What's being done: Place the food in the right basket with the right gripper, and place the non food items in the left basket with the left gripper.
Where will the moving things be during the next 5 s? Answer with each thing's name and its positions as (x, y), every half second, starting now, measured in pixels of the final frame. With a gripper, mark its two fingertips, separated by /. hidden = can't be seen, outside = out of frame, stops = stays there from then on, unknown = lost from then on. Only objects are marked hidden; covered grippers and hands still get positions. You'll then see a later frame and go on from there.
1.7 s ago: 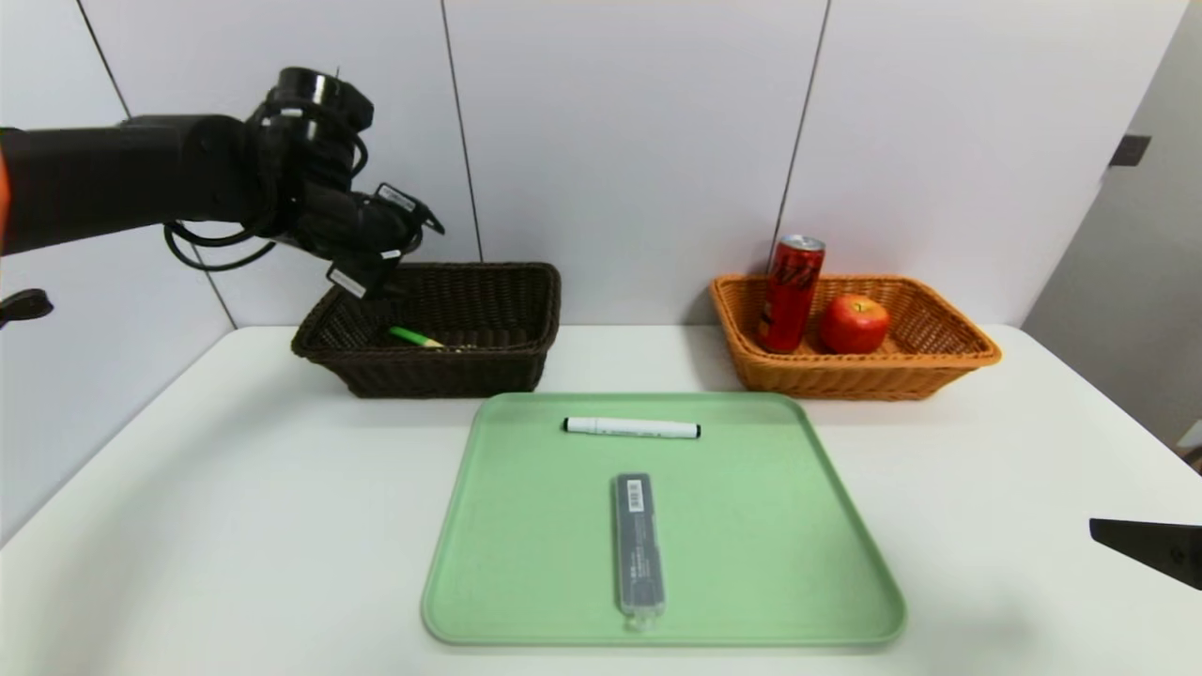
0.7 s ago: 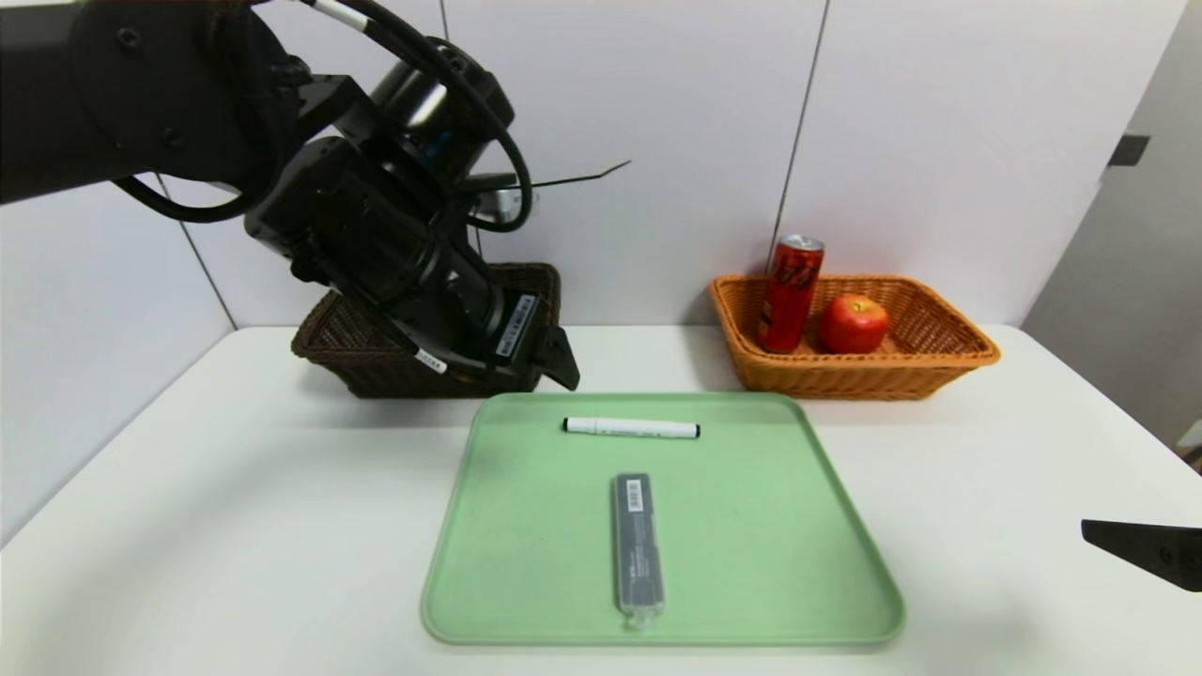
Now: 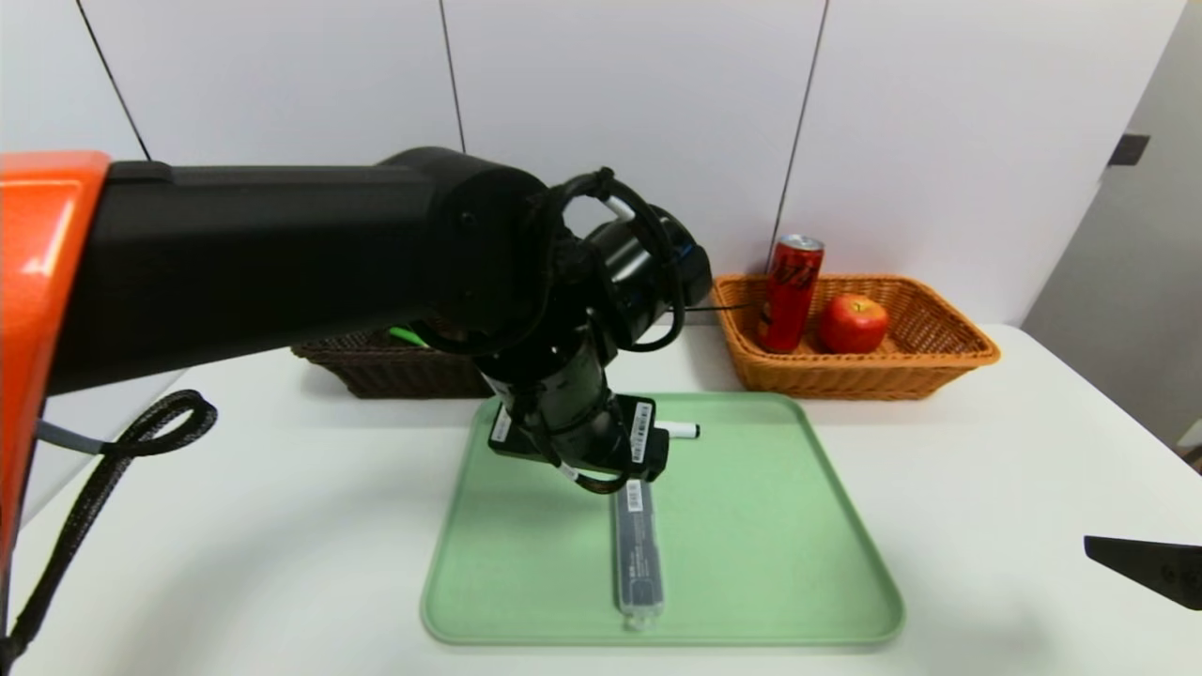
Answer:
grey translucent plastic case: (637, 548) (637, 548) (637, 548) (637, 548) (637, 548) (637, 548) (637, 548) (633, 547) (636, 528) (623, 462) (517, 339)
robot's left gripper: (536, 446)/(643, 465) (559, 481)/(666, 489) (576, 511)/(684, 516) (581, 524)/(689, 531) (583, 533)/(688, 542) (584, 527)/(687, 536) (584, 525)/(685, 535) (608, 528)/(660, 533) (621, 526)/(652, 529) (627, 478)/(660, 478) (526, 337)/(556, 327)
robot's right gripper: (1112, 556)/outside (1110, 573)/outside (1110, 578)/outside stops

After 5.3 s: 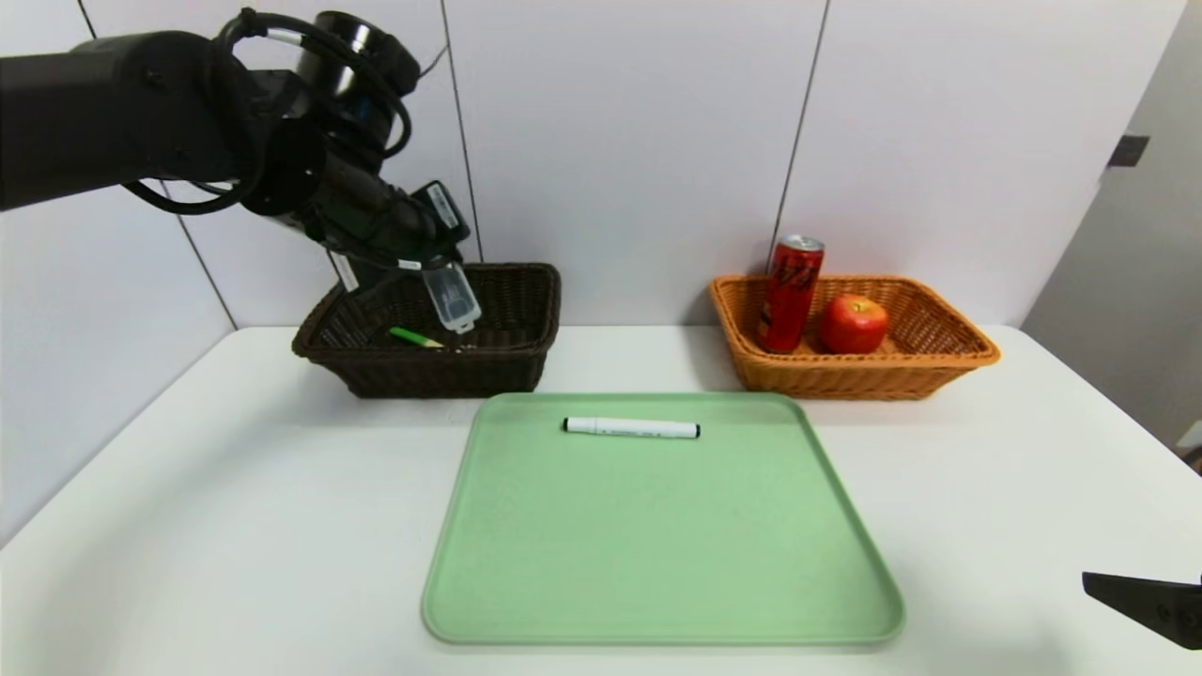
grey translucent plastic case: (430, 267) (395, 272) (402, 291) (412, 312) (423, 332) stops
robot's left gripper: (439, 278)/(464, 263) (392, 278)/(409, 260) (405, 305)/(416, 285) (410, 322)/(423, 300) (402, 304)/(429, 257) (397, 213)/(433, 153) (399, 182)/(456, 132) (460, 154)/(518, 119) (521, 154)/(566, 146) (595, 188)/(633, 202) (636, 280)/(682, 299)
robot's right gripper: (1111, 594)/outside (1109, 619)/outside (1113, 633)/outside (1112, 634)/outside (1113, 636)/outside (1113, 637)/outside (1106, 637)/outside (1098, 629)/outside (1098, 629)/outside (1096, 600)/outside (1086, 598)/outside

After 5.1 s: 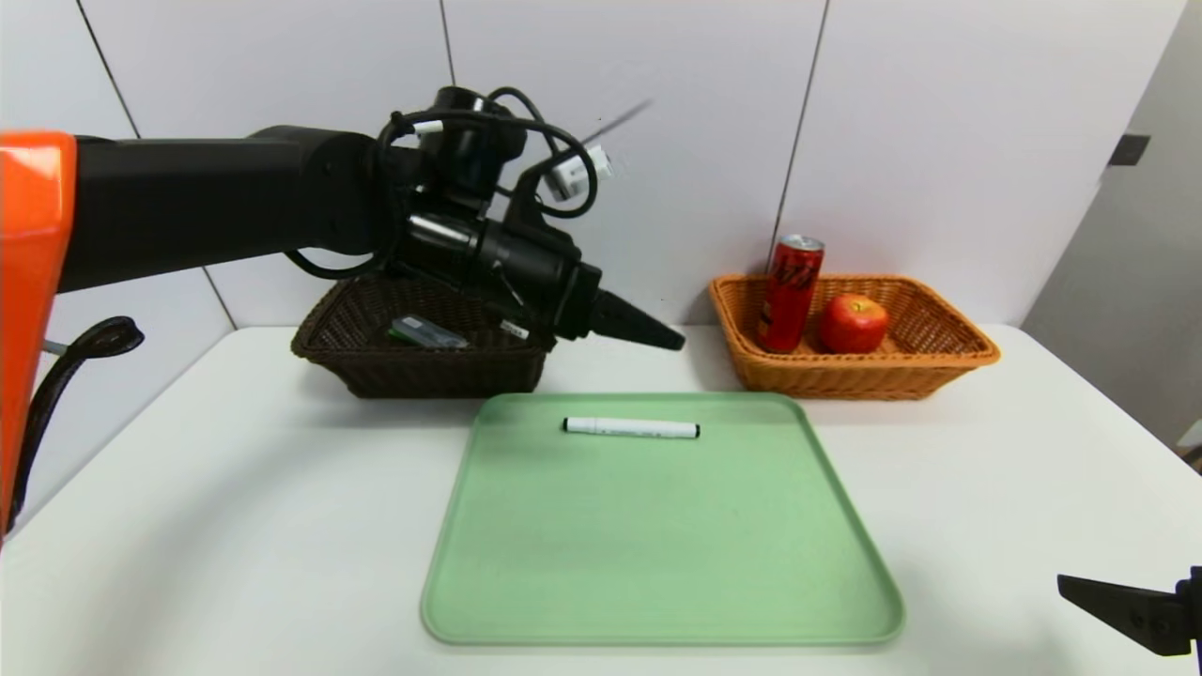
robot's left gripper: (633, 299)/(680, 321) (655, 339)/(702, 387) (653, 373)/(681, 441) (644, 383)/(664, 456) (637, 405)/(656, 474) (635, 411)/(654, 477) (633, 409)/(652, 474) (634, 410)/(654, 475) (635, 410)/(654, 475) (640, 426)/(650, 458) (642, 439)/(644, 445)
robot's right gripper: (1085, 598)/outside (1075, 600)/(1197, 584) (1065, 602)/(1186, 588) stops

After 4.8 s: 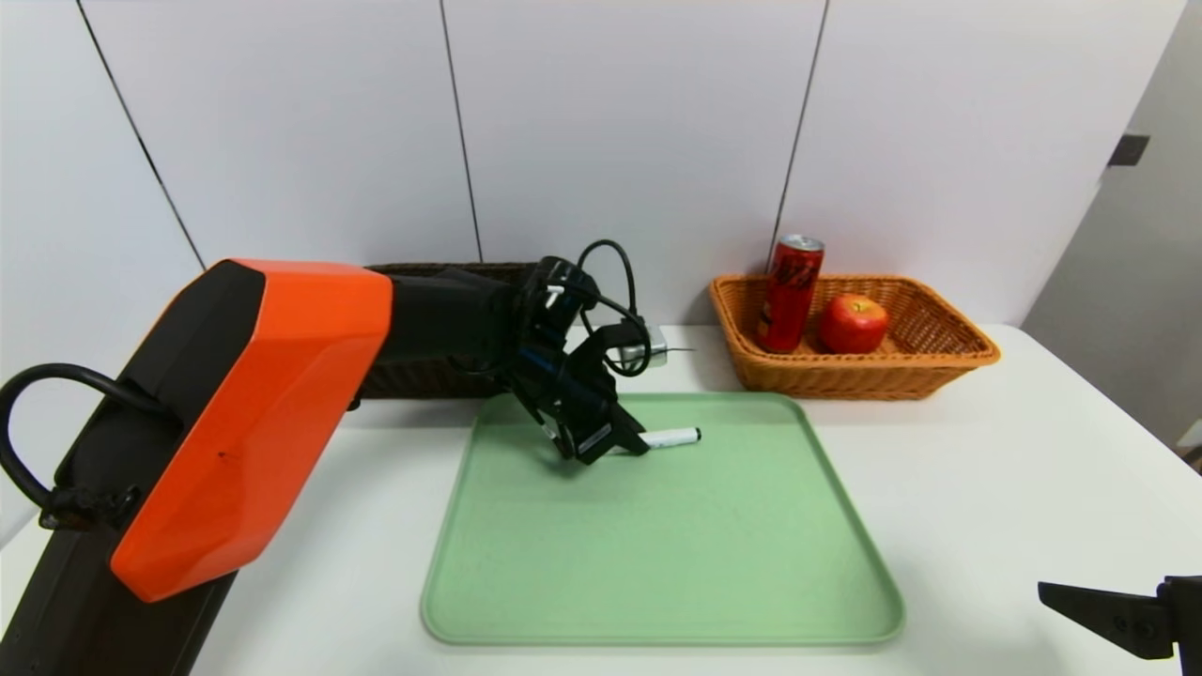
white marker pen: (633, 441) (643, 434) (654, 357) (632, 258) (547, 251) (479, 253) (461, 260) (455, 264) (450, 271) (445, 277) (447, 287)
robot's left gripper: (642, 439)/(644, 445) (655, 428)/(658, 434) (668, 341)/(673, 346) (643, 236)/(651, 236) (548, 229)/(555, 227) (489, 243)/(494, 242) (474, 249)/(479, 250) (465, 254)/(469, 255) (464, 249)/(468, 250) (457, 268)/(461, 269) (458, 278)/(461, 280)
robot's right gripper: (1064, 606)/(1183, 593) (1066, 607)/(1185, 594) (1068, 610)/(1184, 595) (1075, 611)/(1190, 594) (1082, 617)/(1195, 598) (1083, 613)/(1196, 594) (1081, 617)/(1194, 599) (1077, 616)/(1191, 597) (1069, 606)/(1185, 587) (1054, 571)/(1174, 556) (1047, 564)/(1169, 549)

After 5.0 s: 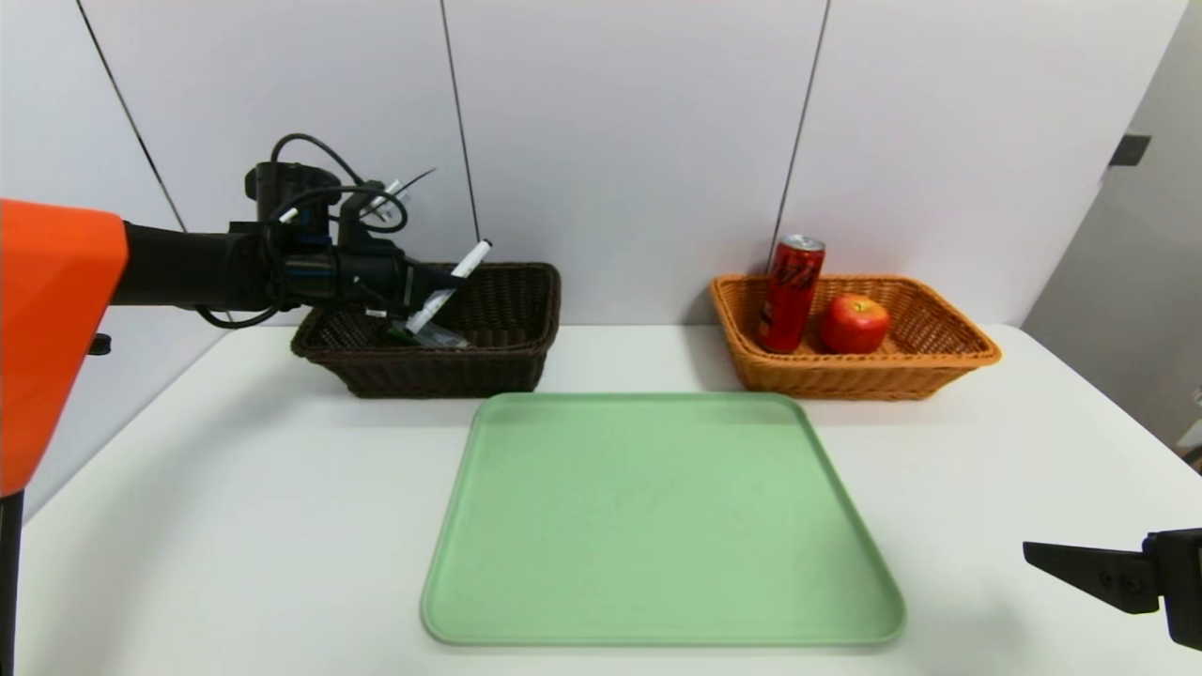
white marker pen: (447, 287) (449, 287) (448, 283) (455, 283) (464, 302) (473, 321) (479, 332) stops
robot's left gripper: (458, 278)/(461, 280) (459, 278)/(462, 279) (460, 272)/(464, 273) (463, 273)/(466, 275) (459, 280)/(470, 284) (450, 263)/(480, 275) (422, 204)/(484, 199) (146, 176)/(276, 165) outside outside outside
robot's right gripper: (1047, 564)/(1169, 549) (1046, 565)/(1167, 550) (1041, 568)/(1161, 550) (1040, 569)/(1161, 550) (1040, 566)/(1160, 547) (1043, 562)/(1163, 544) (1048, 528)/(1168, 505) (1072, 501)/(1196, 479) (1158, 549)/outside outside outside

